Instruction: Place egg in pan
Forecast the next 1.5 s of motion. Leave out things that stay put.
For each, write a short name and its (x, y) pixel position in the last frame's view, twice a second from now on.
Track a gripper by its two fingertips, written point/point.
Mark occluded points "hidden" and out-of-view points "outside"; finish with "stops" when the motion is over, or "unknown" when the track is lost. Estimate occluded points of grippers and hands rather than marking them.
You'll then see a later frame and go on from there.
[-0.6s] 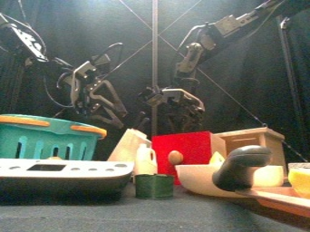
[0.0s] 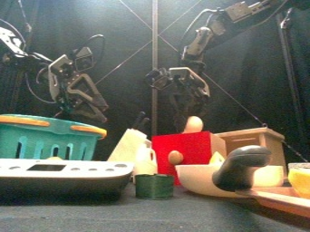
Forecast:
beige egg: (192, 128) (202, 116) (216, 127) (218, 136)
right gripper: (180, 135)/(189, 139) (190, 124)/(194, 130) (205, 135)/(204, 142) (206, 144)/(206, 151)

